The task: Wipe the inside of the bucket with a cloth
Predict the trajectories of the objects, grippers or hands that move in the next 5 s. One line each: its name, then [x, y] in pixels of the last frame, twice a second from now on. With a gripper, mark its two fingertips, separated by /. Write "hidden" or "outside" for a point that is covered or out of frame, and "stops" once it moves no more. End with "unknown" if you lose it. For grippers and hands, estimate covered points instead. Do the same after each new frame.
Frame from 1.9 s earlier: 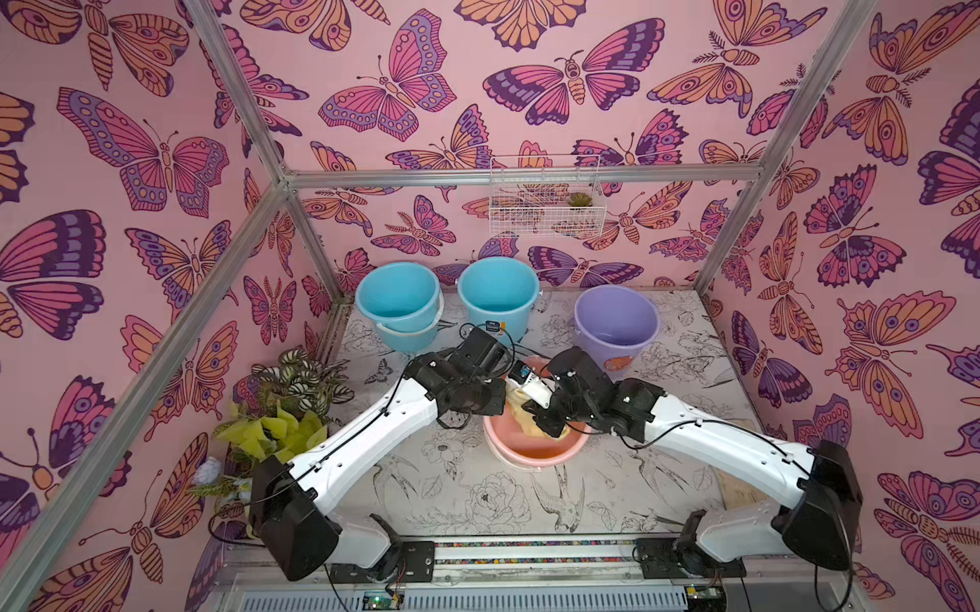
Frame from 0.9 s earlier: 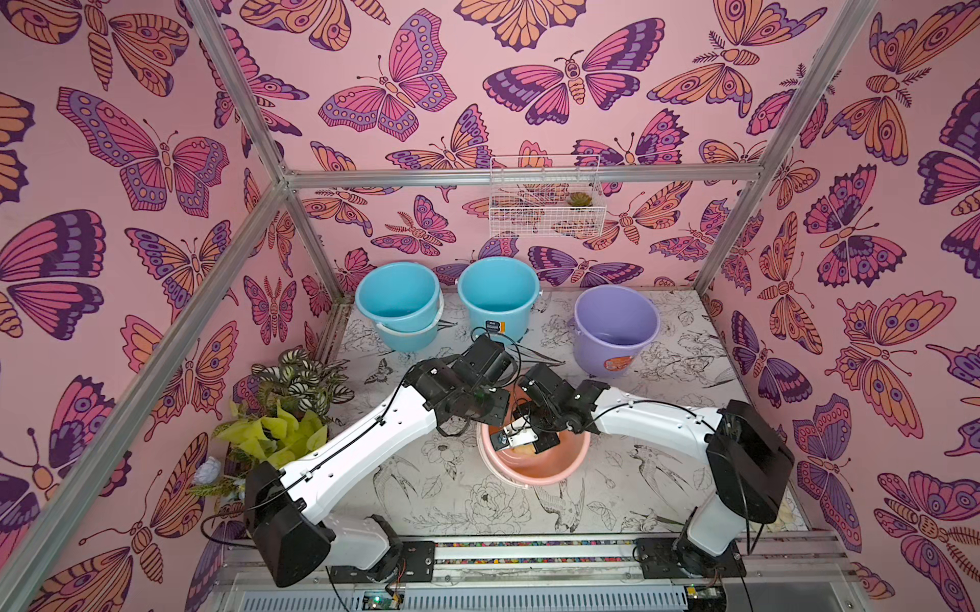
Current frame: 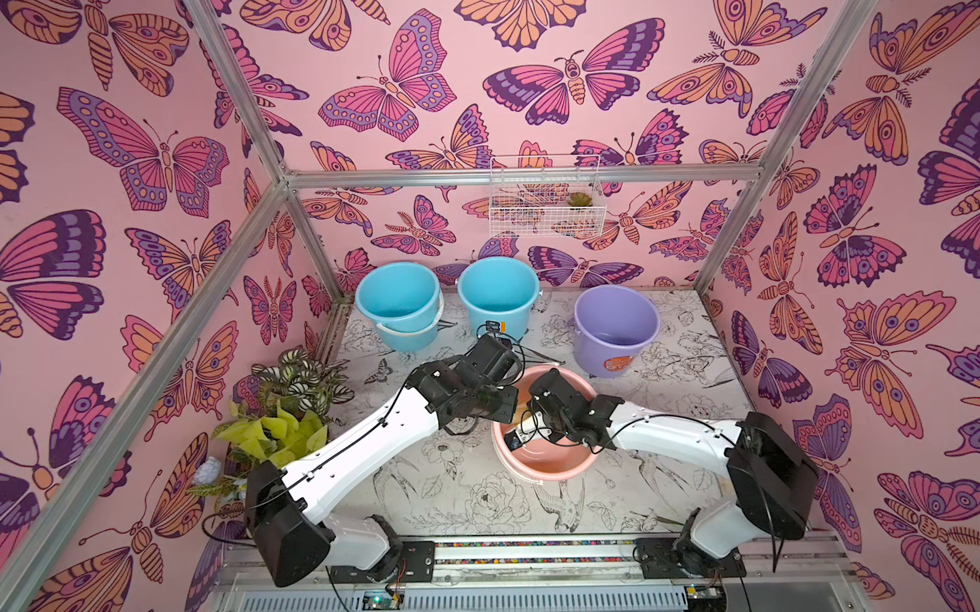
pink bucket: [547, 424] [550, 435] [541, 440] [545, 438] [553, 438] [548, 453] [547, 450] [555, 445] stops
yellow cloth: [533, 418] [557, 454] [528, 444] [530, 422] [557, 450] [534, 470] [532, 436] [552, 442] [555, 433] [552, 419] [543, 421]
robot's left gripper: [505, 403]/[509, 404] [508, 411]/[511, 412] [501, 417]/[504, 418] [506, 413]/[509, 413] [511, 412]/[514, 413] [509, 422]/[512, 423] [508, 417]/[511, 419] [514, 412]/[518, 414] [514, 418]/[517, 420] [519, 414]/[522, 416] [523, 417]/[526, 418]
robot's right gripper: [533, 410]/[533, 409] [539, 454]/[539, 452] [506, 448]/[505, 446] [524, 421]/[524, 419] [551, 450]/[550, 448] [518, 467]/[517, 464] [522, 429]/[521, 428] [557, 451]/[555, 449] [532, 481]/[531, 479] [530, 436]/[530, 434] [540, 415]/[539, 413]

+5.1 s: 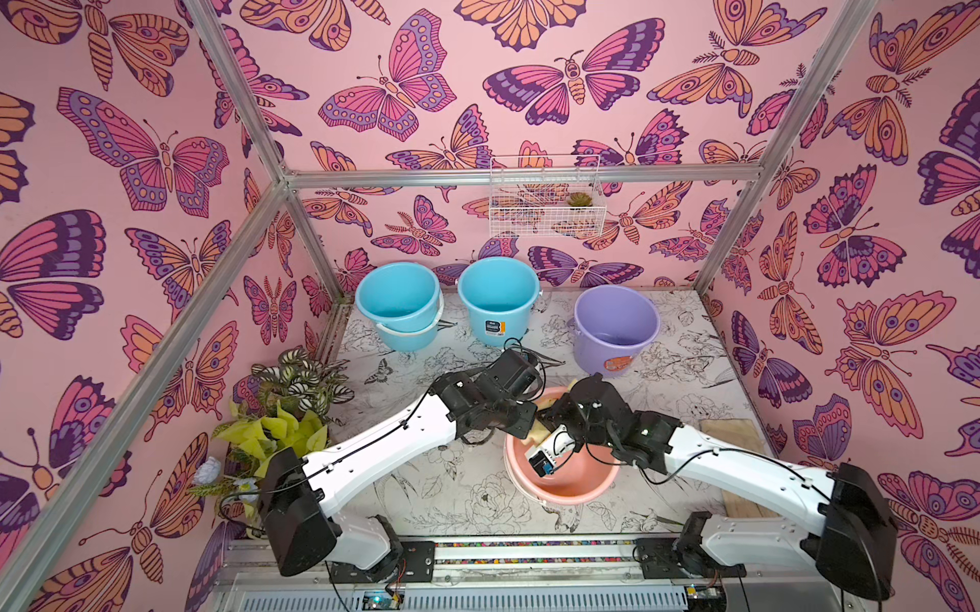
yellow cloth: [541, 422] [525, 444] [537, 441] [548, 439] [551, 434] [548, 427] [563, 437] [567, 454] [563, 434] [565, 440] [568, 454]
robot's right gripper: [536, 417]/[535, 415] [526, 435]/[525, 434] [538, 419]/[537, 418] [564, 420]/[562, 418] [549, 442]/[548, 440] [556, 427]/[555, 425] [579, 443]/[577, 441] [557, 458]/[556, 456] [552, 449]/[551, 447] [564, 431]/[564, 428] [564, 440]/[565, 439]

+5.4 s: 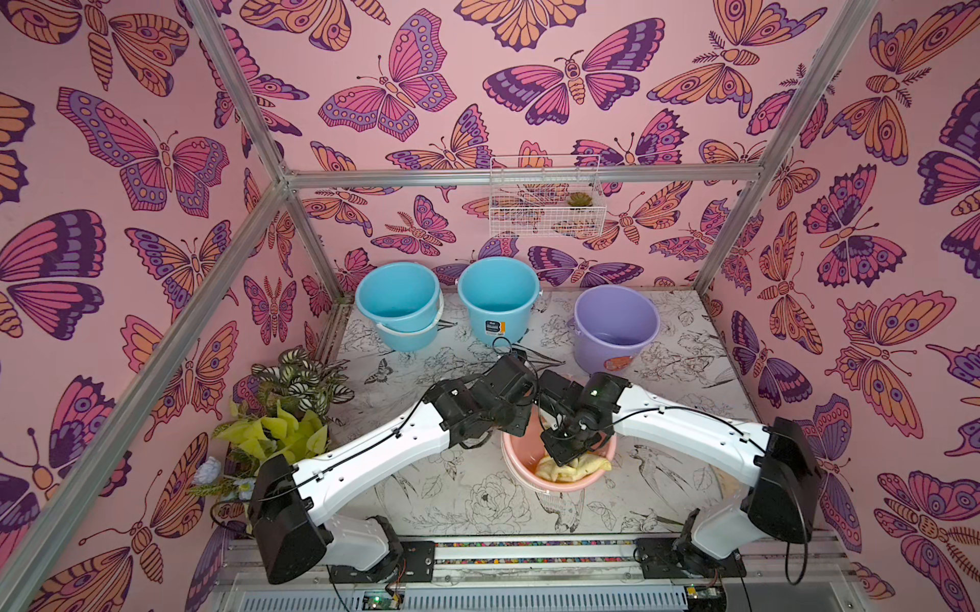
yellow cloth: [571, 465] [560, 462] [562, 457] [567, 460] [555, 454] [544, 446] [541, 439] [545, 428] [556, 411] [552, 408] [539, 415]
robot's right gripper: [555, 457]/[556, 456] [549, 463]/[551, 462] [554, 447]/[556, 446] [555, 447]/[556, 447] [526, 454]/[528, 454] [517, 449]/[518, 450] [519, 443]/[521, 443] [536, 424]/[538, 423] [550, 409]/[551, 406] [547, 410]/[546, 408] [533, 413]/[532, 412]

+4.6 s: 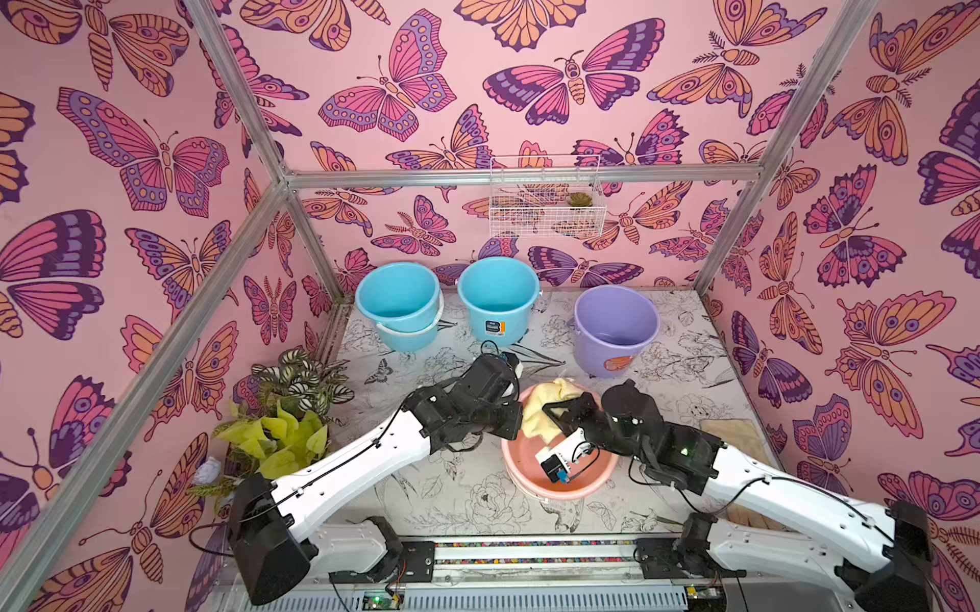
yellow cloth: [550, 409] [536, 416] [522, 438] [531, 426] [539, 413] [542, 427] [545, 455] [545, 471] [535, 442] [530, 421] [544, 417]
robot's right gripper: [543, 409]/[543, 408] [530, 414]/[529, 413] [528, 435]/[526, 433] [533, 432]/[531, 431] [533, 404]/[532, 403] [569, 412]/[567, 411] [582, 464]/[581, 462] [540, 481]/[539, 479] [507, 449]/[506, 447] [523, 412]/[522, 410] [554, 403]/[553, 401]

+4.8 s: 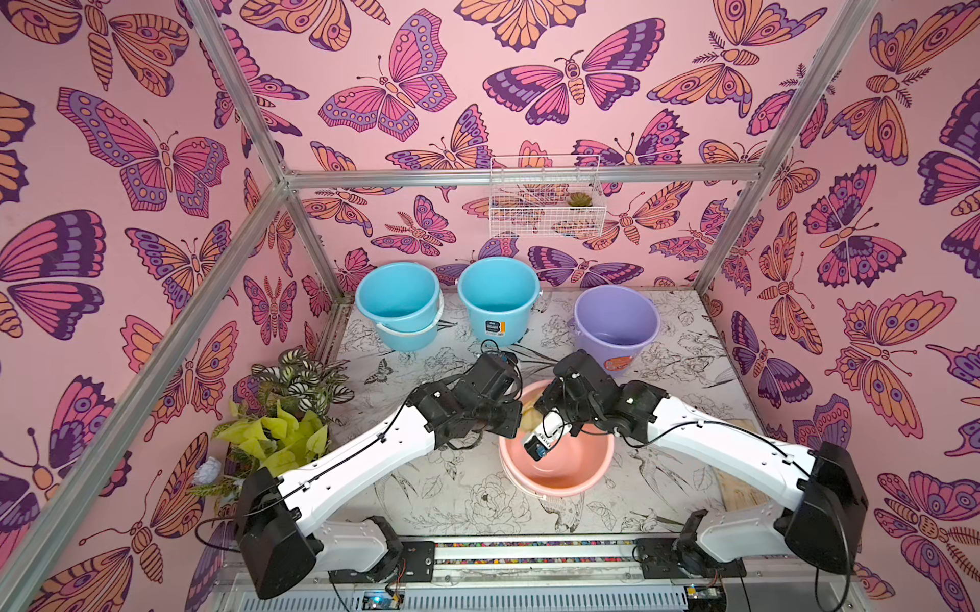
pink bucket: [556, 438] [557, 436] [554, 441] [555, 441] [557, 441] [559, 436] [555, 431] [528, 410] [496, 382] [484, 372] [482, 370]
yellow cloth: [530, 416] [565, 419] [576, 461] [539, 459] [516, 448] [539, 423] [565, 418] [579, 409] [589, 388] [588, 396] [585, 412]
robot's left gripper: [514, 415]/[517, 416] [515, 412]/[518, 413] [515, 415]/[519, 416] [517, 416]/[520, 417] [518, 417]/[521, 418] [519, 414]/[523, 415] [514, 412]/[517, 413] [488, 399]/[491, 399] [452, 376]/[455, 375] [439, 366]/[442, 365] [437, 368]/[447, 364]
robot's right gripper: [537, 406]/[535, 405] [575, 416]/[574, 414] [584, 462]/[583, 460] [547, 481]/[546, 479] [517, 443]/[516, 441] [544, 400]/[543, 398] [578, 410]/[577, 408] [566, 418]/[566, 416] [592, 367]/[594, 365] [582, 406]/[583, 405] [570, 416]/[578, 414]

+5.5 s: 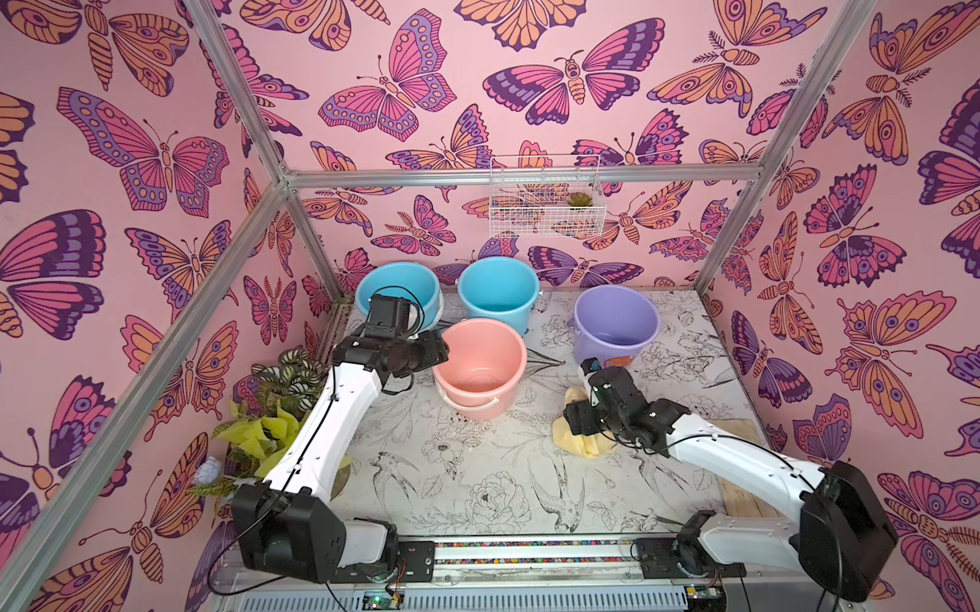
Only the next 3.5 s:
robot's left gripper: [424, 359]/[447, 349] [395, 374]/[433, 360] [367, 403]/[406, 387] [365, 405]/[402, 395] [349, 394]/[384, 378] [374, 380]/[409, 374] [383, 376]/[418, 374] [384, 375]/[418, 374]
robot's right gripper: [564, 413]/[594, 407] [579, 387]/[616, 381] [646, 367]/[693, 367] [659, 396]/[701, 402] [634, 382]/[671, 383] [635, 371]/[673, 373] [636, 372]/[673, 373] [638, 364]/[676, 366]

